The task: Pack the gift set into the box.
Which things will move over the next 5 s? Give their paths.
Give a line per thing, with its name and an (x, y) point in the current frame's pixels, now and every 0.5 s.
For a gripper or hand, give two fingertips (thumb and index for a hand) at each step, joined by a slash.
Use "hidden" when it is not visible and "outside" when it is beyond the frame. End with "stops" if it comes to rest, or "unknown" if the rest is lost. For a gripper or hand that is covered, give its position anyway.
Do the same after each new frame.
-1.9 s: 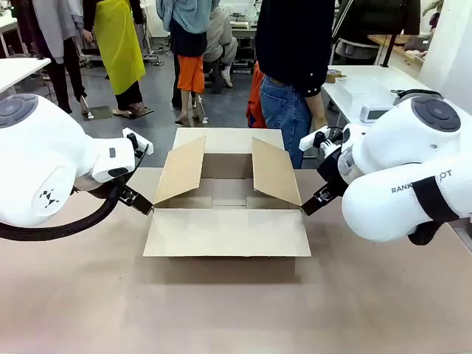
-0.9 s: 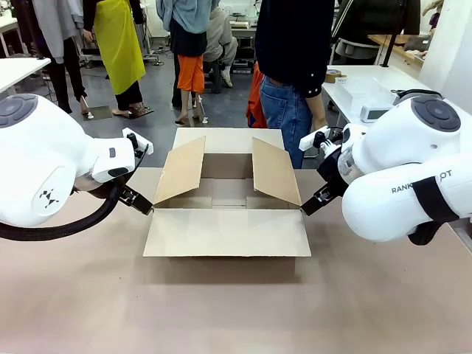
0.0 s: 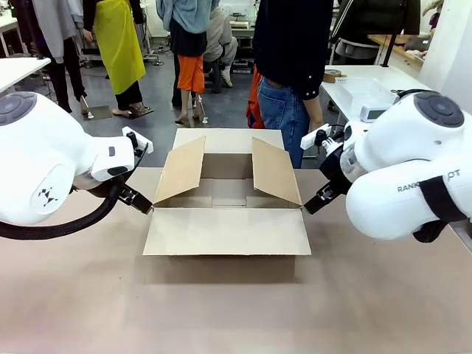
white digital clock: (378, 113) (378, 113) (378, 113) (378, 113) (378, 108) (378, 87) hidden hidden hidden hidden hidden
hand on the left: (311, 139)/(316, 146) (312, 138)/(317, 145) (349, 104)/(353, 110) (377, 100)/(383, 107) (383, 103)/(393, 110) (383, 83)/(399, 79) outside outside outside outside outside
robot's left gripper: (146, 211)/(121, 195) (109, 169)/(80, 155) outside outside outside (115, 109)/(89, 123) (183, 141)/(149, 142) (188, 139)/(155, 140) (207, 144)/(173, 142) (214, 151)/(181, 150) (205, 165)/(172, 162)
robot's right gripper: (332, 191)/(308, 209) (404, 154)/(373, 167) outside outside outside (366, 143)/(327, 147) (341, 144)/(300, 158) (327, 147)/(288, 161) (280, 169)/(245, 179) (282, 162)/(246, 172) (282, 163)/(247, 173)

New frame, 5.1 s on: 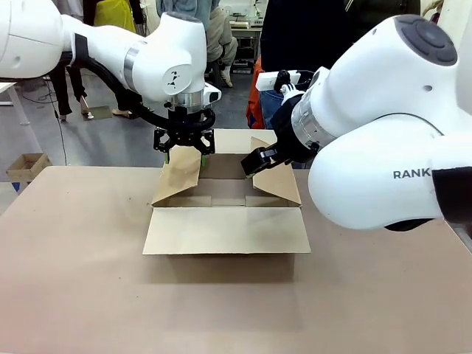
robot's left gripper: (203, 165)/(171, 162) (192, 153)/(158, 150) (155, 153)/(119, 153) (137, 159)/(102, 169) stops
robot's right gripper: (283, 163)/(247, 173) (283, 163)/(247, 173) (283, 163)/(247, 173) (283, 163)/(247, 173) (281, 163)/(245, 173) (271, 140)/(235, 150) (274, 163)/(241, 170) (291, 160)/(259, 168) (320, 137)/(284, 143) (343, 158)/(308, 150) (340, 157)/(305, 149)

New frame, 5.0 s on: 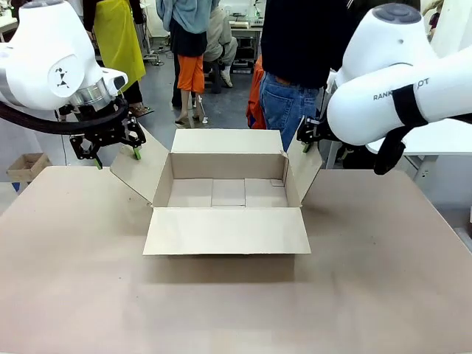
white plastic basket: hidden hidden hidden hidden (336, 108) (333, 111) (293, 107) (245, 101) (232, 123) (229, 152) (225, 180)
white digital clock: hidden hidden hidden hidden (314, 112) (311, 114) (265, 107) (210, 98) (195, 119) (190, 149) (185, 178)
grey CAMPUS pencil case: hidden hidden hidden hidden (336, 103) (333, 107) (298, 102) (254, 94) (242, 116) (237, 146) (232, 175)
hand on the left: outside outside outside (329, 90)/(328, 103) (308, 102)/(311, 113) (300, 106)/(305, 118) (257, 95)/(256, 105) (204, 81)/(196, 89) (197, 93)/(188, 101) (201, 111)/(194, 120) (205, 129)/(199, 139)
hand on the right: outside outside outside outside outside outside outside (286, 83)/(285, 97) (281, 96)/(282, 110) (276, 114)/(277, 126) (270, 131)/(273, 141)

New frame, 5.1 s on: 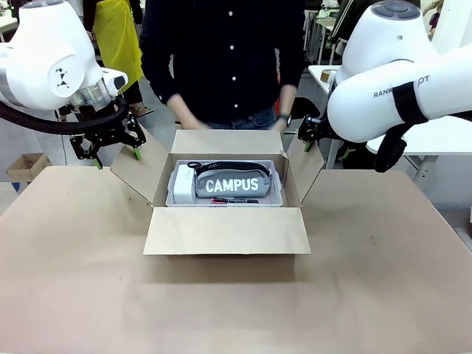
brown cardboard box: (227, 194) (227, 194) (227, 194) (227, 194) (227, 194) (227, 194) (227, 194) (227, 194) (227, 200) (230, 213) (224, 214)
hand on the left: (206, 133)/(201, 142) (195, 136)/(189, 146) (184, 139)/(178, 150) (171, 137)/(166, 154) (165, 134)/(163, 159) (184, 143)/(188, 164) (171, 160)/(176, 172) (167, 187)/(168, 211) (182, 181)/(167, 199) (195, 160)/(176, 167) (198, 160)/(180, 168)
hand on the right: (268, 134)/(272, 145) (273, 142)/(277, 152) (277, 150)/(282, 159) (282, 143)/(289, 159) (282, 135)/(290, 156) (267, 153)/(272, 161) (271, 150)/(289, 163) (271, 154)/(282, 159) (243, 165)/(260, 168) (265, 192)/(283, 208) (265, 187)/(279, 207)
robot's left gripper: (138, 157)/(102, 166) (104, 100)/(74, 125) (19, 115)/(29, 157) (18, 117)/(31, 160) stops
robot's right gripper: (342, 155)/(307, 149) (359, 120)/(331, 96) (435, 140)/(440, 94) (437, 151)/(441, 107) (440, 149)/(445, 103) stops

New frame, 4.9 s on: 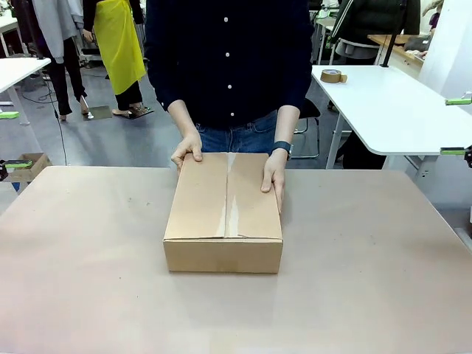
hand on the right: (265, 191)/(280, 212) (262, 171)/(276, 188) (261, 163)/(274, 179) stops
robot's left gripper: (15, 117)/(28, 161) (72, 110)/(85, 151) (126, 141)/(133, 174) (155, 147)/(159, 159) (176, 164)/(180, 144) (185, 180)/(189, 152) (191, 193)/(195, 168) (194, 195)/(199, 175) (198, 200)/(204, 180) stops
robot's right gripper: (440, 149)/(445, 104) (359, 158)/(353, 121) (313, 172)/(302, 148) (273, 186)/(265, 180) (248, 154)/(250, 163) (257, 142)/(263, 148) (251, 156)/(254, 168) (242, 169)/(243, 187) (242, 176)/(242, 193) (244, 175)/(243, 190) (254, 175)/(253, 190)

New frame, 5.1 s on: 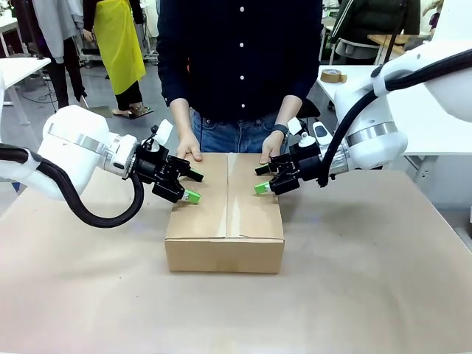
brown tape roll: (331, 76) (331, 76) (331, 76) (331, 76) (332, 74) (326, 73) (279, 83) (240, 92) (237, 105) (238, 122) (233, 123)
hand on the left: (199, 160)/(180, 172) (199, 160)/(180, 172) (216, 157)/(201, 167) (248, 154)/(240, 162) (267, 147)/(260, 155) (284, 115)/(279, 122) (272, 75)/(277, 84) (222, 84)/(223, 89) (225, 89)/(222, 96) (235, 173)/(227, 182) (227, 235)/(228, 240)
hand on the right: (263, 163)/(274, 178) (263, 163)/(274, 178) (262, 159)/(272, 169) (276, 133)/(283, 138) (307, 89)/(317, 95) (318, 66)/(331, 70) (278, 76)/(288, 91) (233, 73)/(243, 84) (238, 82)/(246, 101) (238, 104)/(249, 121) (232, 111)/(243, 126)

